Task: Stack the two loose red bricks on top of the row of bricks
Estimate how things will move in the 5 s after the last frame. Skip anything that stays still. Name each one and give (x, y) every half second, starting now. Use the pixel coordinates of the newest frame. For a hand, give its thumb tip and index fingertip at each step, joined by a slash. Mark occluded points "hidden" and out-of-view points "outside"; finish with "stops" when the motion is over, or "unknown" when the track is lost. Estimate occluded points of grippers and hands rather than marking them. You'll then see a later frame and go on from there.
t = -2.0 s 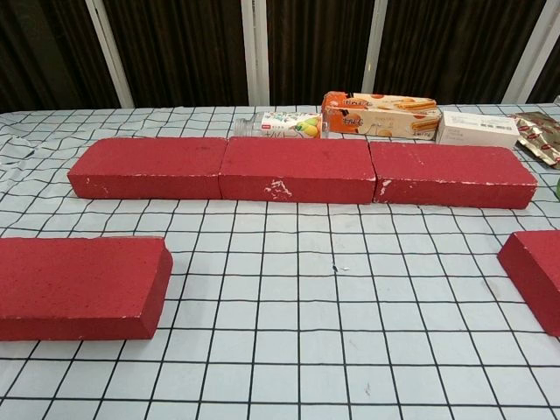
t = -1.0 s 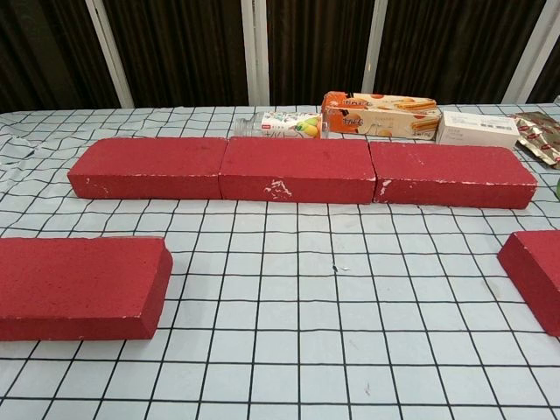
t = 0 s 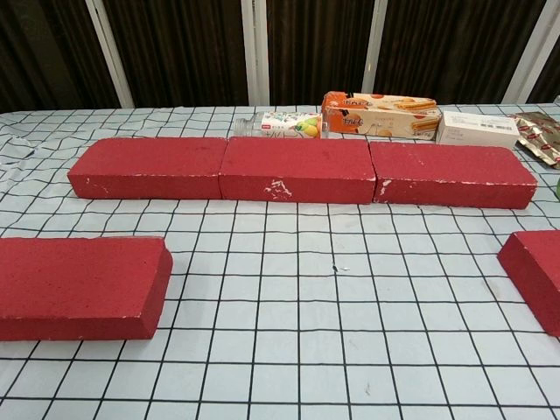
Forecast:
red brick with large chipped patch: (555, 278) (555, 278) (554, 277) (551, 268) (548, 243) (527, 173) (462, 134) (408, 128) (391, 134) (391, 138) (394, 142)
right robot hand: outside outside outside outside outside (558, 173)/(495, 119) (475, 151)/(425, 106) (410, 143)/(375, 103) (394, 149)/(364, 108) (394, 153)/(365, 111) (397, 157)/(367, 114)

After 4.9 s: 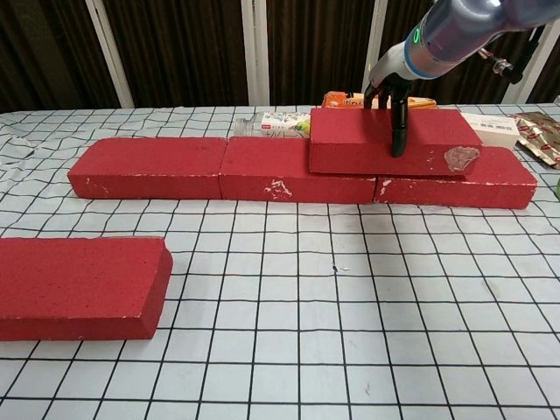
right robot hand: (397, 157)/(367, 114) (397, 160)/(367, 117) (398, 160)/(367, 117) (395, 160)/(367, 116) (392, 159)/(364, 113) (395, 155)/(366, 108) (420, 57)/(403, 4) outside outside outside outside

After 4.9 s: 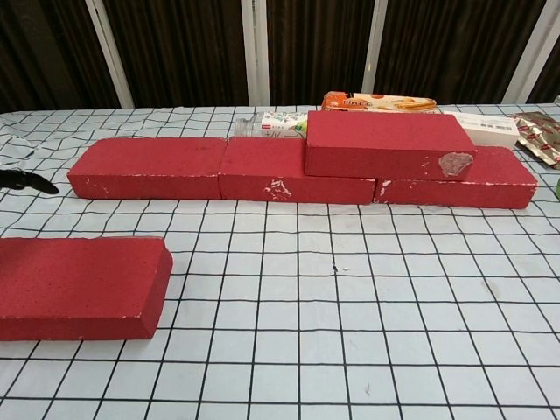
plain red brick: (57, 287) (57, 287) (57, 287) (58, 286) (59, 284) (60, 276) (68, 225) (93, 104) (132, 83) (167, 111) (189, 122)
left robot hand: (0, 284)/(58, 192) (4, 316)/(89, 220) (8, 320)/(90, 224) (11, 323)/(90, 229) (10, 323)/(88, 232) (15, 315)/(89, 225) (25, 262)/(90, 180) (55, 133)/(104, 67) (107, 101)/(151, 51) (143, 128)/(182, 82) (164, 138)/(204, 93)

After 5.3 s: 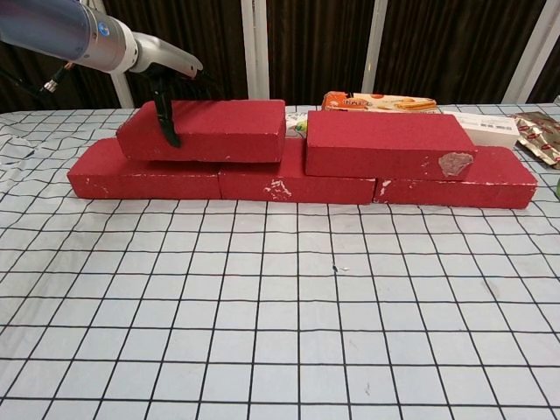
plain red brick: (204, 131) (219, 137) (221, 139) (222, 142) (222, 139) (226, 139) (228, 140) stops
left robot hand: (178, 146)/(219, 102) (194, 152)/(235, 108) (198, 153)/(238, 110) (200, 157)/(239, 113) (200, 153)/(237, 110) (205, 155)/(241, 111) (207, 157)/(242, 112) (207, 157)/(242, 113) (209, 156)/(245, 110) (213, 157)/(248, 108) (213, 154)/(248, 106)

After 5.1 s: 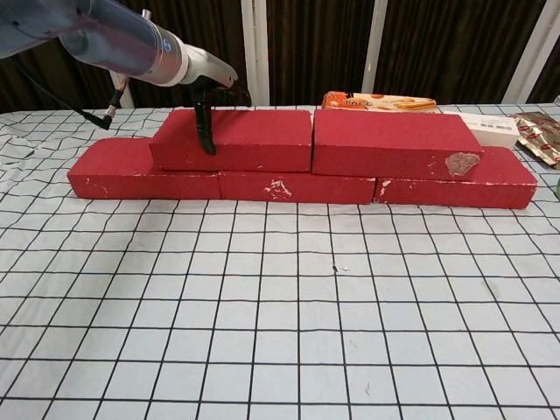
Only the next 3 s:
left robot hand: (213, 154)/(248, 106) (154, 118)/(183, 69) (95, 123)/(114, 84) (99, 150)/(118, 118) (130, 170)/(153, 136) (139, 171)/(162, 134) (131, 168)/(154, 136)

